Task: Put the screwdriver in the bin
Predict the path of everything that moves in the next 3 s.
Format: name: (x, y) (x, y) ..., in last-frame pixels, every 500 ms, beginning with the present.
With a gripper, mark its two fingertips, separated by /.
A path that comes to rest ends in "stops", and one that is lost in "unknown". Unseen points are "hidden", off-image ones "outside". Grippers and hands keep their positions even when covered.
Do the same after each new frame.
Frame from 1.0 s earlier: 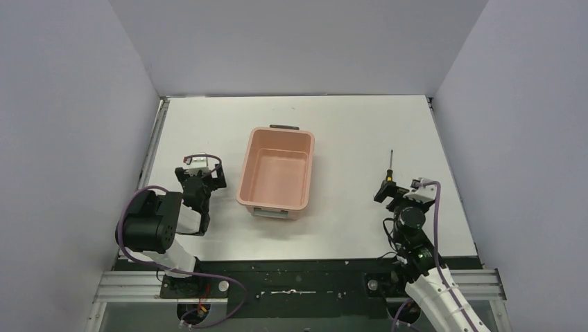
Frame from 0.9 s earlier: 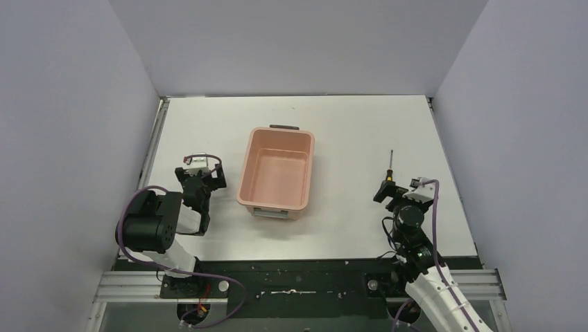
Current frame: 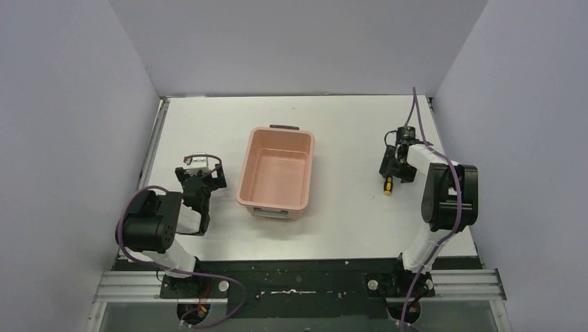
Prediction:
screwdriver with black and yellow handle: (390, 172) (395, 169) (307, 147) (278, 171) (275, 183) stops
right gripper: (383, 173)/(404, 179) (391, 172)/(400, 173) (302, 150)/(311, 151) (272, 173)/(284, 172) (265, 185)/(285, 182) (282, 161)/(326, 164) (352, 138)/(401, 142)

